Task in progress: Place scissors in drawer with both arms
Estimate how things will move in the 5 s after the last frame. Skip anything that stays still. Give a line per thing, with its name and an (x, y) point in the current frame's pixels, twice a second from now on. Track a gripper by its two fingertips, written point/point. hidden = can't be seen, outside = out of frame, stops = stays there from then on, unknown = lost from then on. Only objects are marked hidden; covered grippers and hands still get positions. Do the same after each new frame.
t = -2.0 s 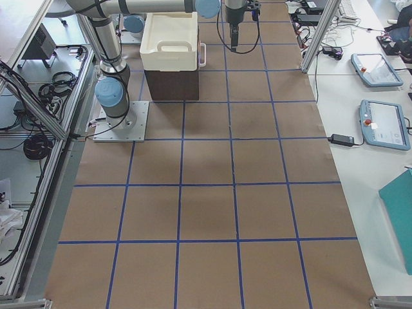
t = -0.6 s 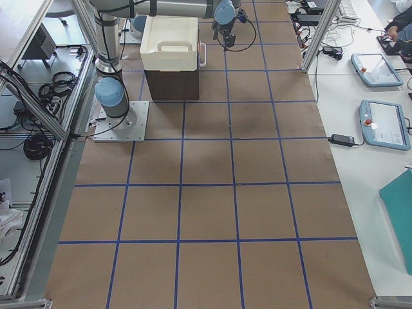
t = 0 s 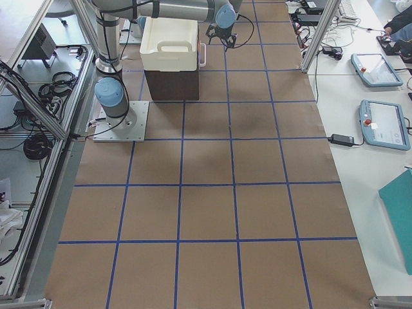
wooden drawer with white handle: (183, 57) (183, 57) (183, 57) (183, 57) (186, 58) (190, 58) (194, 58) (202, 58) (208, 58) (211, 59) (213, 59)
robot's left gripper: outside outside (235, 0)/(223, 1) (237, 3)/(226, 4) (240, 5)/(228, 6) (241, 8)/(230, 9) (240, 9)/(231, 10) (238, 11)/(233, 11) (238, 8)/(234, 8) (239, 1)/(235, 1) outside
robot's right gripper: (210, 45)/(225, 52) (206, 53)/(222, 57) (206, 57)/(221, 60) (203, 57)/(218, 60) (202, 58)/(217, 61) (208, 58)/(223, 60) (214, 57)/(230, 57) (222, 57)/(238, 55) (228, 57)/(244, 54) (232, 58)/(248, 54) (237, 57)/(253, 53)

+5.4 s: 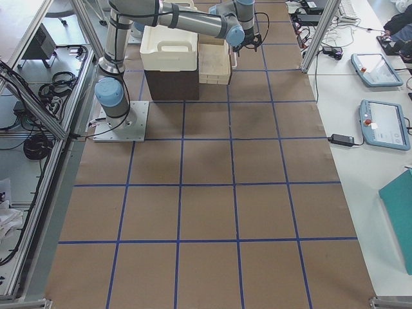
robot's left gripper: outside outside outside outside outside outside (232, 12)/(227, 13) (226, 23)/(221, 24) (222, 33)/(217, 33) (220, 41)/(214, 42) (217, 46)/(212, 47)
robot's right gripper: (239, 56)/(255, 52) (233, 58)/(248, 55) (232, 59)/(247, 56) (239, 52)/(255, 48) (235, 45)/(254, 44) (225, 40)/(242, 46) (218, 37)/(227, 49) (217, 39)/(221, 52) stops

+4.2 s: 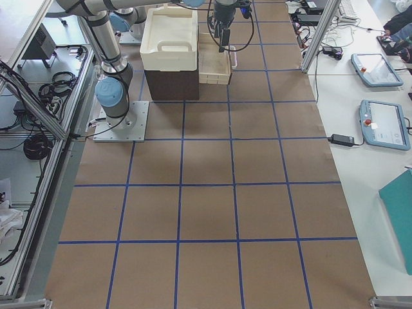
robot's left gripper: (222, 36)/(216, 36) (219, 43)/(213, 43) (217, 48)/(211, 48) (217, 51)/(211, 52) (220, 47)/(206, 47) (225, 23)/(210, 26) outside outside outside outside outside

